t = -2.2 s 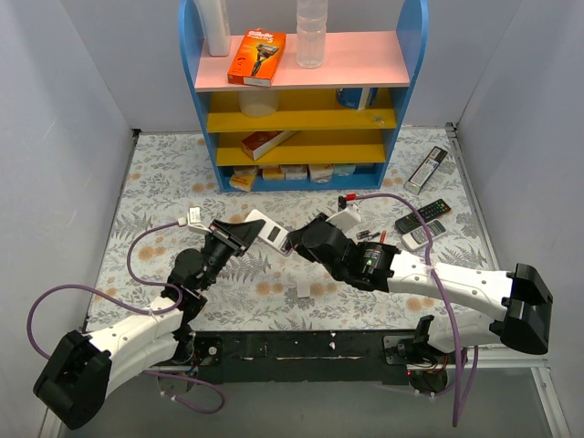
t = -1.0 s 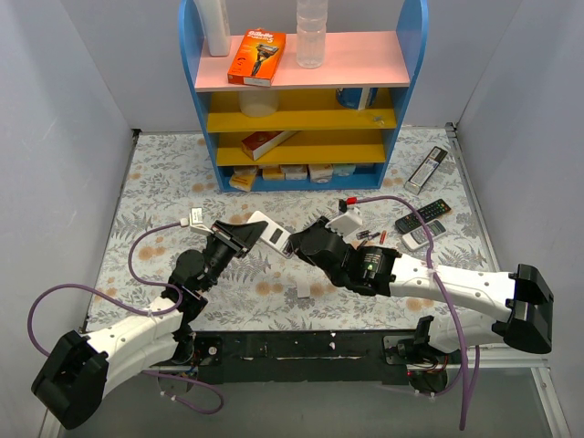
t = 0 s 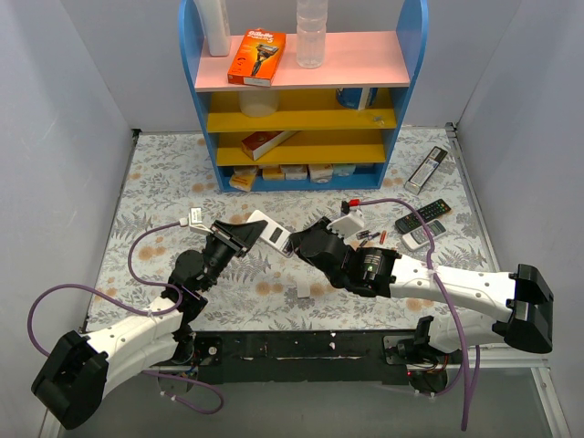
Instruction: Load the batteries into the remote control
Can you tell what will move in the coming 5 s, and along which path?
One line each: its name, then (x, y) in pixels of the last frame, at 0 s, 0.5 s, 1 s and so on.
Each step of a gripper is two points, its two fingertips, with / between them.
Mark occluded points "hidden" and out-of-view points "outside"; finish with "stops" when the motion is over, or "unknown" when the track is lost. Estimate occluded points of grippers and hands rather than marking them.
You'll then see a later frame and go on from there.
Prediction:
black battery: (289, 245) (288, 245) (288, 245) hidden hidden hidden (294, 252) (295, 253) stops
robot's right gripper: (294, 235)/(295, 236) (294, 235)/(298, 237) (291, 233)/(298, 237) (286, 230)/(301, 237) (281, 228)/(306, 234) (293, 221)/(316, 214) (298, 243)/(308, 234) (301, 247)/(305, 244) (299, 246)/(301, 245) (298, 247)/(298, 247) (298, 250)/(298, 250)

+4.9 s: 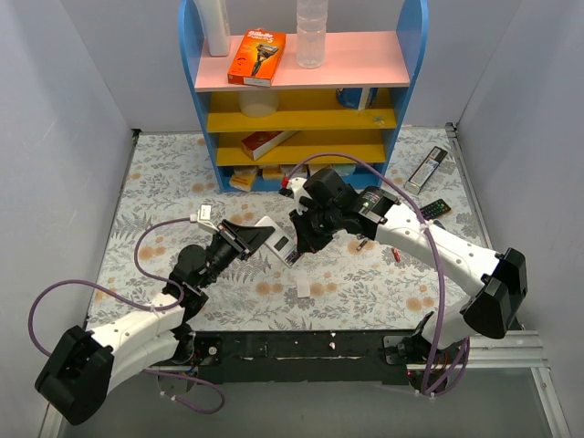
white remote control: (279, 242) (276, 242) (274, 241) (273, 241) (268, 246) (256, 252) (245, 259) (239, 264) (238, 263) (244, 256) (253, 251)
black battery: (294, 256) (291, 257) (289, 256) (288, 255) (283, 259) (272, 262) (261, 268) (256, 272) (255, 272) (261, 266) (270, 262)
robot's left gripper: (273, 229)/(274, 227) (270, 227)/(272, 227) (270, 228)/(272, 227) (268, 227)/(269, 225) (259, 235)/(261, 234) (244, 241)/(247, 239) (231, 251)/(233, 248) (227, 255)/(229, 252) (227, 255)/(230, 251) (234, 245)/(237, 243) (245, 240)/(247, 238)
robot's right gripper: (298, 250)/(298, 250) (296, 248)/(296, 248) (295, 251)/(295, 251) (293, 249)/(293, 249) (288, 246)/(299, 237) (309, 287)/(319, 262) (312, 298)/(314, 269) (308, 302)/(308, 276) (302, 297)/(302, 281) (303, 296)/(304, 281) (302, 282)/(307, 267)

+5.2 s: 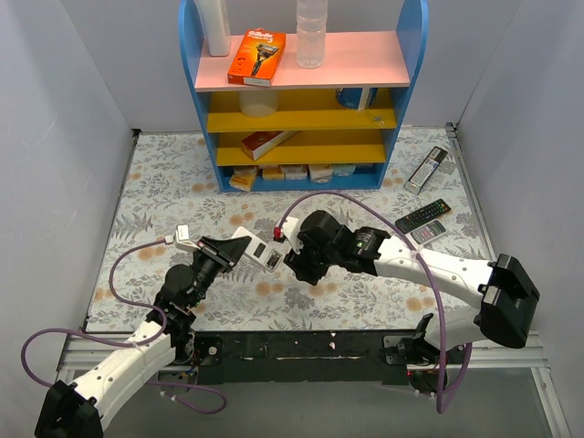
robot's right gripper: (297, 277)/(304, 262) (278, 257)/(287, 242) (276, 263)/(286, 248) (276, 261)/(285, 246) (276, 262)/(285, 247) (276, 261)/(285, 246) (275, 262)/(284, 247) (274, 261)/(284, 246) stops

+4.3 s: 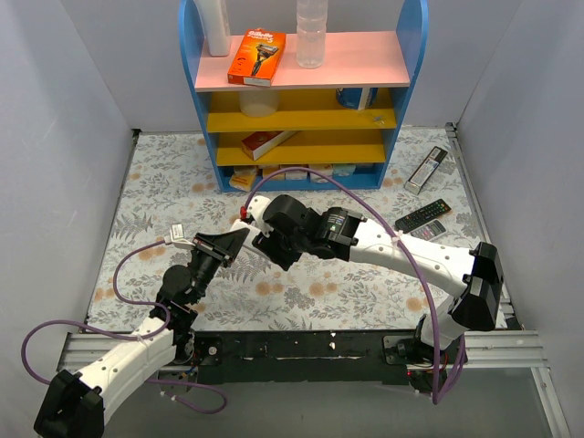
robot's right gripper: (273, 259)/(282, 244) (272, 259)/(281, 244) (272, 259)/(281, 243) (272, 260)/(282, 245) (272, 259)/(281, 244) (271, 259)/(281, 243) (270, 260)/(281, 242) (270, 260)/(281, 242) (275, 263)/(293, 238) (267, 263)/(283, 236) (269, 263)/(277, 246)

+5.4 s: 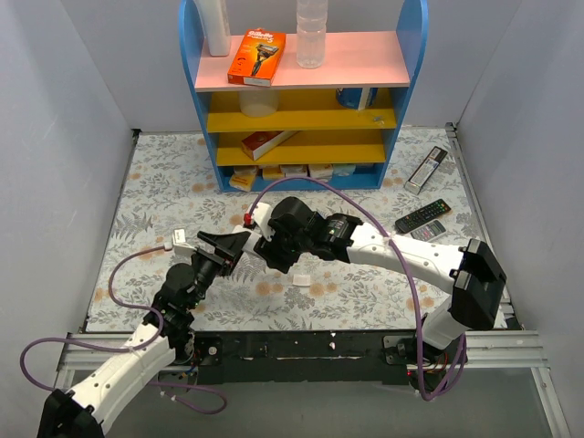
white remote control: (256, 245) (259, 256) (264, 273) stops
robot's left gripper: (242, 246)/(248, 231) (188, 232)/(208, 213) (166, 236)/(194, 221) (177, 237)/(206, 226) (195, 235)/(224, 229) (205, 232)/(234, 229) (207, 232)/(236, 230) (216, 226)/(243, 228) stops
robot's right gripper: (269, 264)/(277, 246) (273, 274)/(280, 257) (279, 286)/(284, 270) (276, 290)/(282, 269) (285, 281)/(289, 269) (299, 288)/(300, 286) (299, 288)/(299, 288) (299, 282)/(299, 282) (299, 280)/(303, 271) (300, 284)/(302, 278) (299, 280)/(299, 280)

